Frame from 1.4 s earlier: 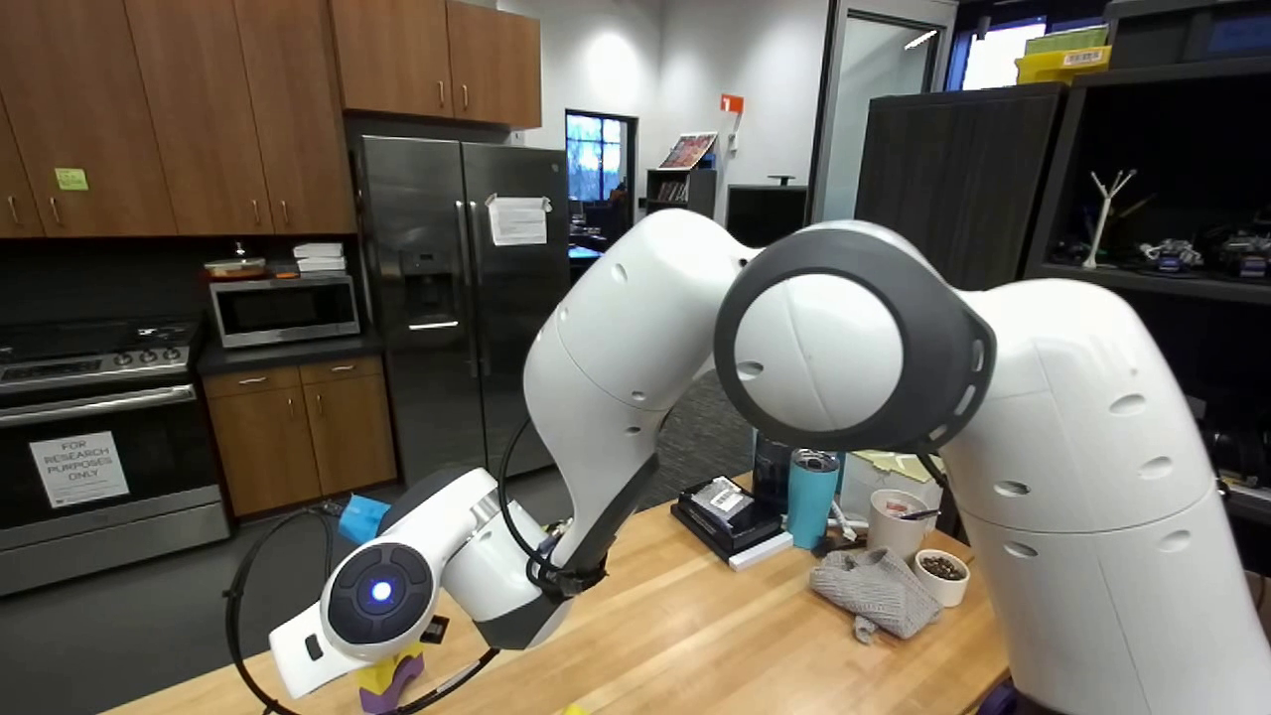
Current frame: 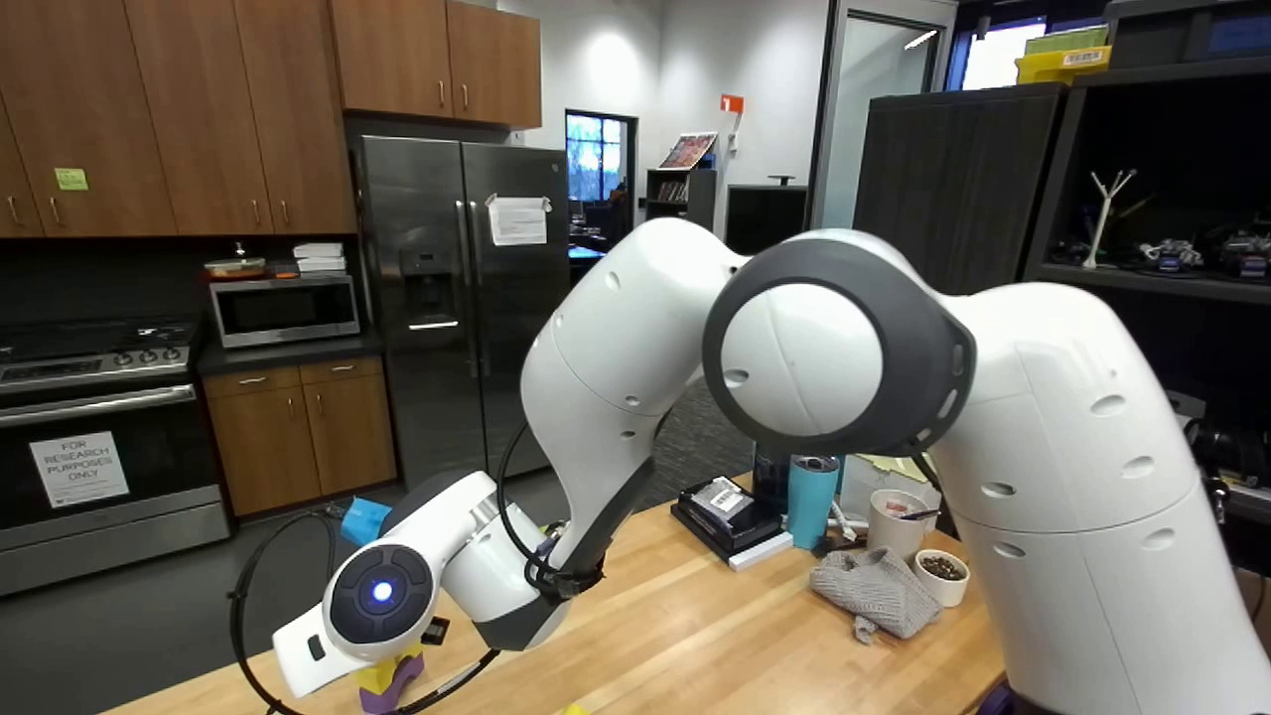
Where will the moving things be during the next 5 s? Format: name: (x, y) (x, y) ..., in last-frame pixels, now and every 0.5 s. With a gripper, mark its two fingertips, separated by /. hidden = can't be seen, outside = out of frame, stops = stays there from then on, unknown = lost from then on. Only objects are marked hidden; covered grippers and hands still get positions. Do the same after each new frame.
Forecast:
gripper: (360, 616)/(406, 627) (347, 612)/(394, 623) (352, 608)/(398, 620) (356, 606)/(401, 618) (357, 608)/(402, 619) (359, 612)/(405, 622) (351, 613)/(412, 624) (344, 608)/(413, 622) (342, 582)/(412, 599) (371, 582)/(440, 606) (422, 594)/(483, 631)

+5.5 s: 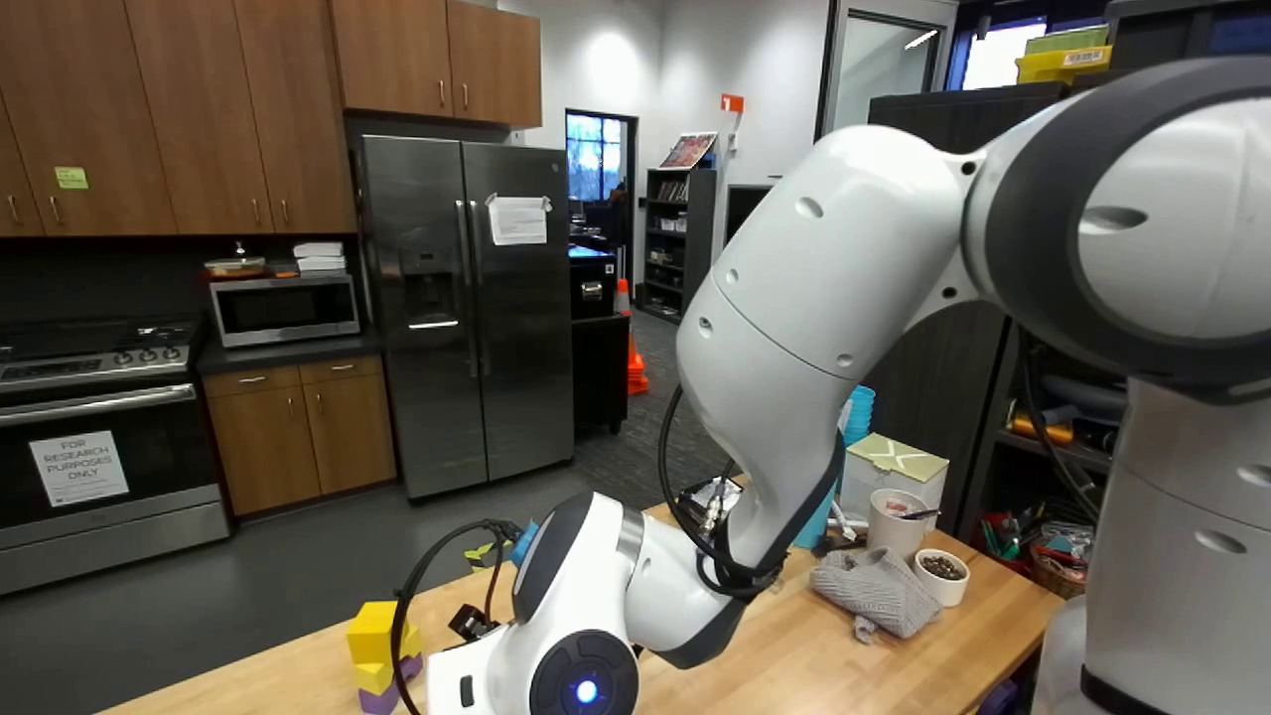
gripper: (471, 631)/(529, 674) (525, 665)/(586, 706) (550, 692)/outside (536, 697)/outside (510, 695)/outside (512, 697)/outside (516, 705)/outside (519, 709)/outside outside outside outside

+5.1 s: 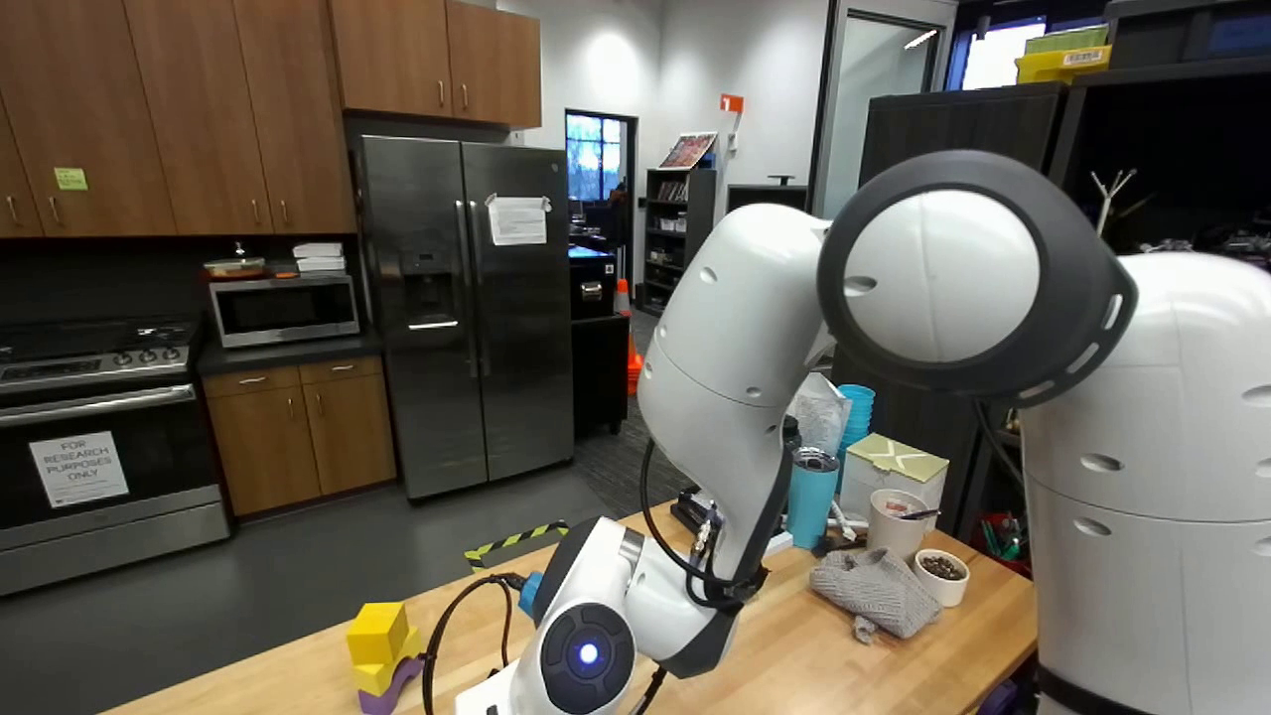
yellow cylinder block: hidden hidden hidden (338, 661) (310, 656) (302, 648) (315, 638) (329, 628) (337, 623) stops
gripper: outside (459, 706)/outside (382, 687)/outside (333, 649)/(332, 687) (296, 634)/(287, 674) (311, 614)/(300, 652) (331, 599)/(321, 635) (329, 602)/(317, 638) (343, 598)/(331, 633) stops

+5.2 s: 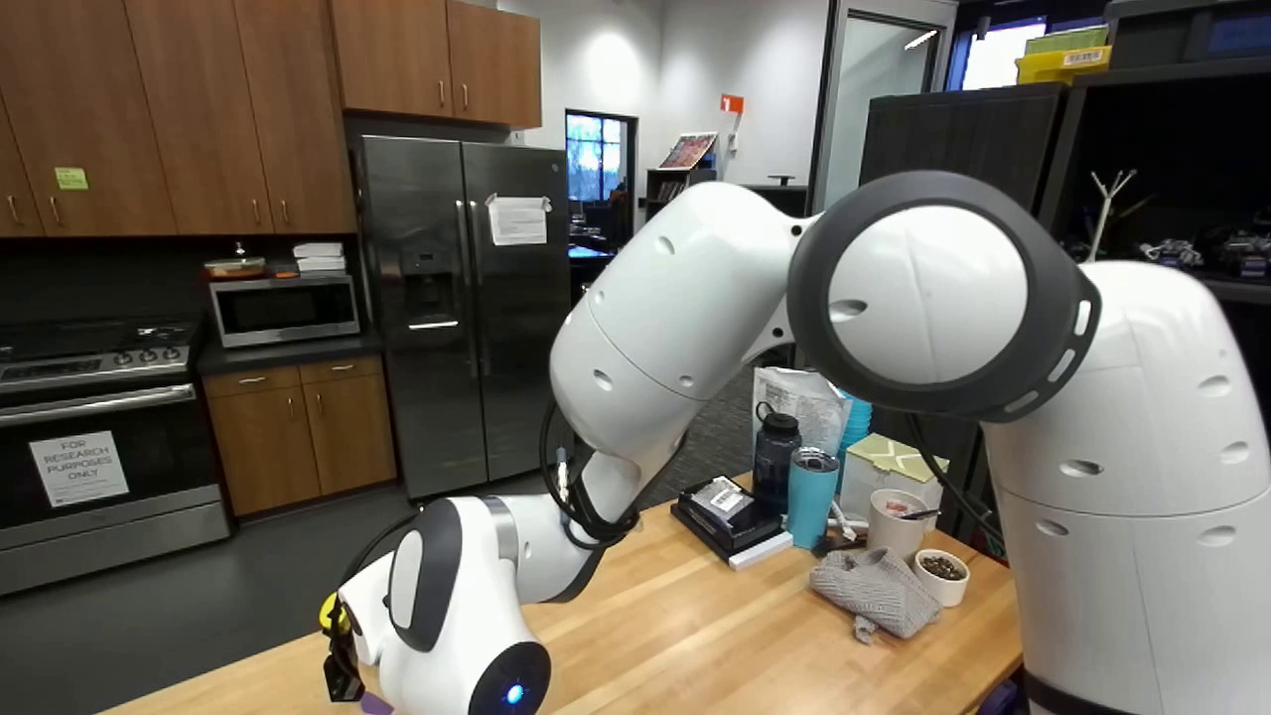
gripper: (343, 594)/(330, 627) (342, 593)/(327, 626) (349, 594)/(333, 626) (354, 592)/(337, 624) (357, 593)/(339, 623) (360, 590)/(340, 620) (361, 587)/(340, 615) stops

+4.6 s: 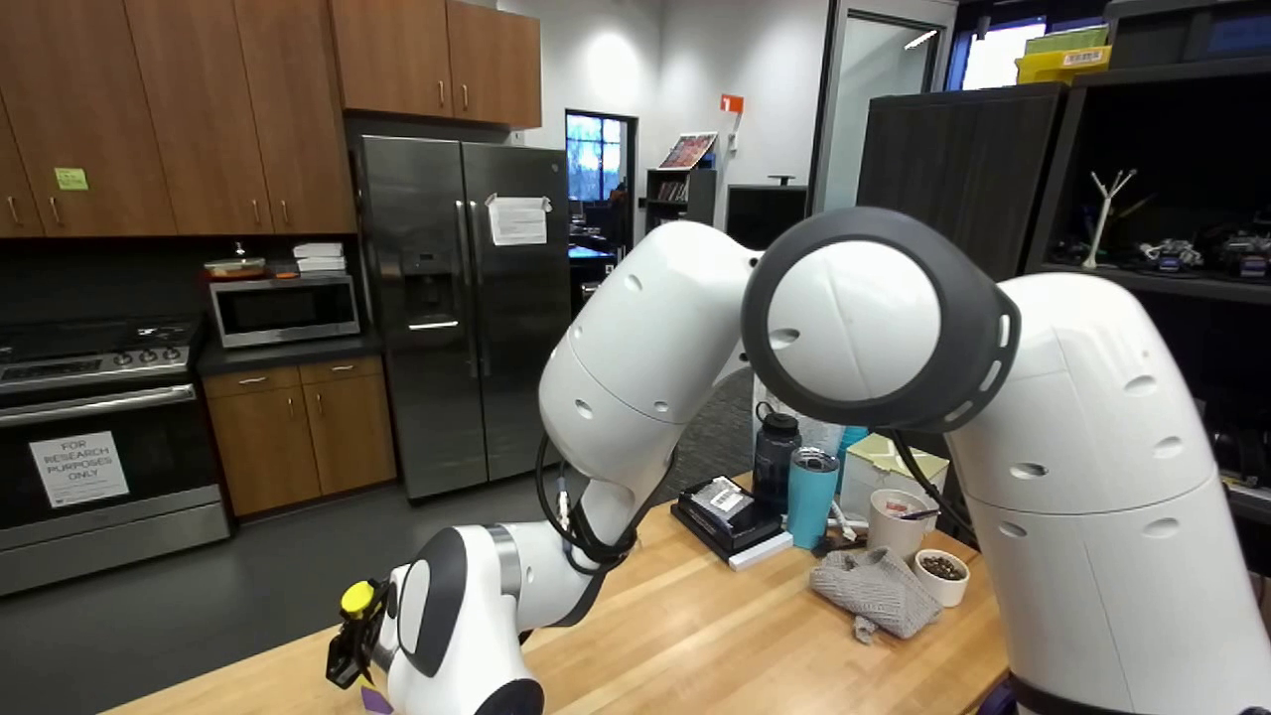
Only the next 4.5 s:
gripper: (369, 586)/(345, 612) (369, 587)/(344, 612) (369, 588)/(343, 613) (371, 589)/(345, 612) (379, 588)/(353, 611) (370, 587)/(342, 610) (377, 591)/(350, 614) (385, 588)/(356, 612) (402, 580)/(343, 630) (412, 580)/(347, 636)

